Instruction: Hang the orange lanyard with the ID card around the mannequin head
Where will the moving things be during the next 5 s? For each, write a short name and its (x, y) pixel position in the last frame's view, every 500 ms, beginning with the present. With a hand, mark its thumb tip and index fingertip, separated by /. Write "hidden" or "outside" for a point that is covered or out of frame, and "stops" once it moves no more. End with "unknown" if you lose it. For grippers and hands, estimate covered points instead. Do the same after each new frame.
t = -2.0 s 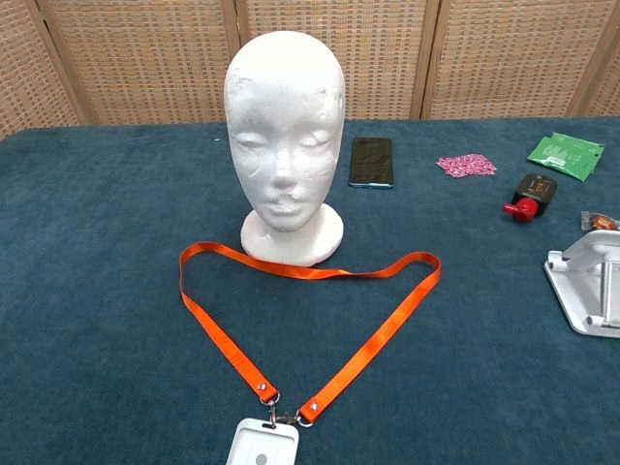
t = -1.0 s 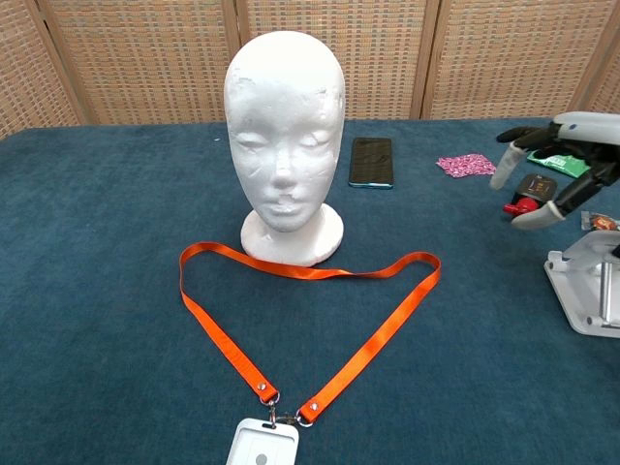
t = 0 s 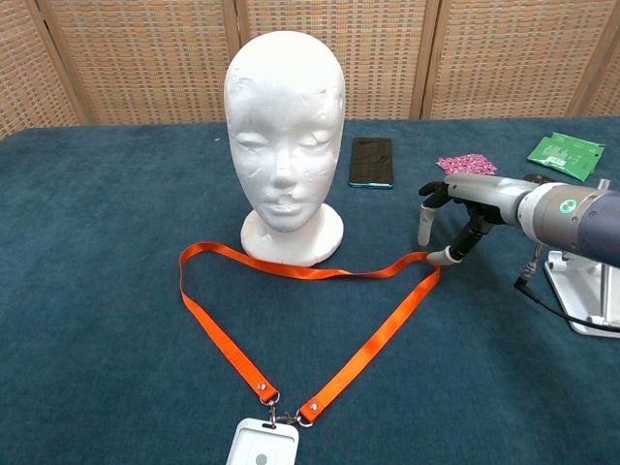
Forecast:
left robot hand: outside outside outside outside outside (91, 229)/(128, 164) (172, 235)/(193, 206) (198, 241)/(210, 228) (210, 250)/(218, 242) (210, 252)/(213, 247) (196, 248)/(199, 243)
right robot hand: (428, 258)/(422, 244) (427, 264)/(422, 251) (421, 261)/(422, 254) (417, 258)/(424, 254) (422, 258)/(429, 254) (420, 258)/(428, 254) (417, 258)/(425, 254) (419, 259)/(426, 255) (418, 263)/(425, 259) (418, 265)/(425, 261) (420, 269)/(428, 265)

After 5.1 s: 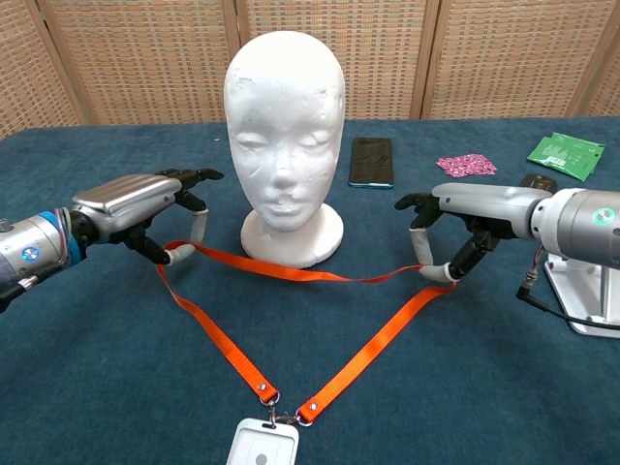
orange lanyard with ID card: (298, 355) (293, 355) (291, 348) (291, 329) (289, 273) (300, 200) (319, 145) (322, 148) (316, 188) (302, 227) (298, 240)
left robot hand: (193, 247)/(196, 242) (182, 237)/(185, 233) (176, 217)/(180, 213) (163, 177)/(167, 172) (158, 102)/(162, 97) (162, 43)/(164, 37) (174, 17)/(174, 9) (194, 35)/(198, 21) (208, 71)/(224, 15) (152, 87)/(171, 0) (57, 80)/(73, 0)
right robot hand: (420, 270)/(428, 265) (418, 281)/(425, 276) (411, 271)/(418, 265) (414, 235)/(422, 229) (421, 113)/(429, 106) (426, 26)/(434, 22) (425, 0)/(432, 0) (424, 4)/(428, 1) (433, 26)/(425, 4) (474, 45)/(460, 0) (539, 61)/(523, 0)

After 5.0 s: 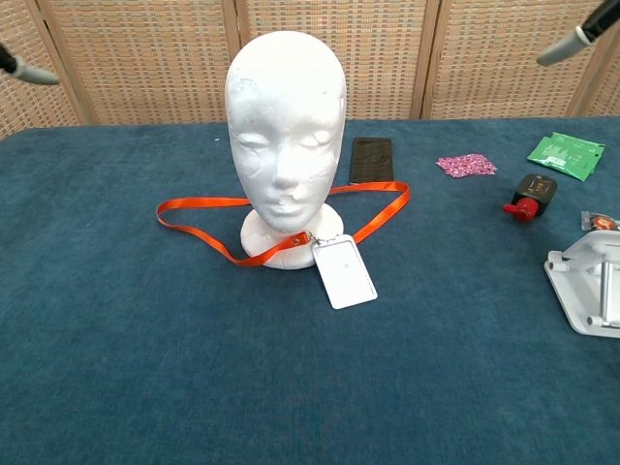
orange lanyard with ID card: (298, 240) (298, 240) (298, 240) (298, 240) (298, 240) (299, 248) (301, 264) (308, 292) (314, 317) (316, 325) (316, 325)
right robot hand: (539, 61)/(523, 0) (589, 123)/(543, 73) (535, 260)/(464, 213) (425, 303)/(370, 264) (388, 316)/(347, 289) (396, 331)/(357, 311) (410, 361)/(366, 345) (432, 412)/(377, 395) (435, 429)/(377, 416) (466, 339)/(405, 331) (535, 249)/(461, 232)

